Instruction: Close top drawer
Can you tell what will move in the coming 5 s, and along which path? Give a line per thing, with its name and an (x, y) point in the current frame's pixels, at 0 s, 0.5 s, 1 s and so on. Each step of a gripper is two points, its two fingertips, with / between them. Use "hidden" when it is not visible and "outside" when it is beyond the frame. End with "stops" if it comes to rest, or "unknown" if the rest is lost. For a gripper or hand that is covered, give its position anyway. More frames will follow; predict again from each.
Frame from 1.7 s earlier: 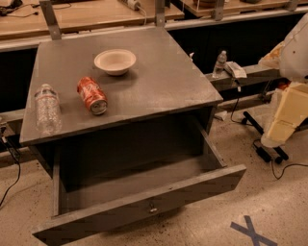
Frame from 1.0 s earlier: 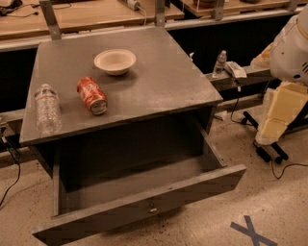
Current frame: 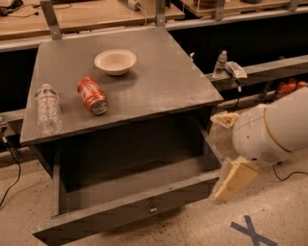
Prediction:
gray wooden drawer: (136, 175) (136, 175) (136, 175) (136, 175) (136, 175) (136, 175) (136, 175) (136, 175) (134, 170) (133, 164) (132, 159)
robot gripper with yellow fingers: (211, 119)/(216, 201) (191, 132)/(200, 216) (180, 142)/(187, 221) (172, 149)/(176, 223) (164, 156)/(164, 224) (170, 154)/(168, 219) (171, 146)/(167, 210) (169, 140)/(165, 203) (165, 135)/(162, 196) (161, 129)/(157, 188) (158, 125)/(153, 181)

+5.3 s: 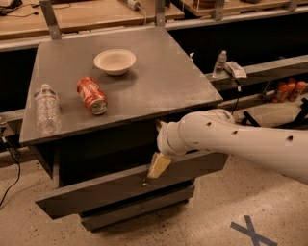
robot gripper with yellow fingers: (156, 122)/(151, 176) (157, 126)/(150, 182) (160, 136)/(154, 181) (163, 148)/(160, 177) (167, 160)/(166, 172) (165, 160)/(165, 172) (166, 160)/(165, 172) (167, 146)/(163, 180) (161, 154)/(160, 164) (160, 169)/(160, 174) (160, 183)/(160, 186)

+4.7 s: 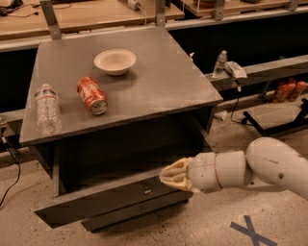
gray wooden drawer: (132, 161) (132, 161) (132, 159) (130, 153) (128, 147) (127, 142) (127, 140) (127, 139) stops
robot gripper with yellow fingers: (160, 174)/(160, 178) (160, 187)/(160, 190) (161, 187)/(161, 190) (160, 180)/(160, 184) (154, 172)/(154, 176) (146, 168)/(146, 171) (141, 167)/(141, 171) (138, 168)/(138, 171) (142, 170)/(142, 173) (147, 172)/(147, 175) (146, 167)/(146, 170)

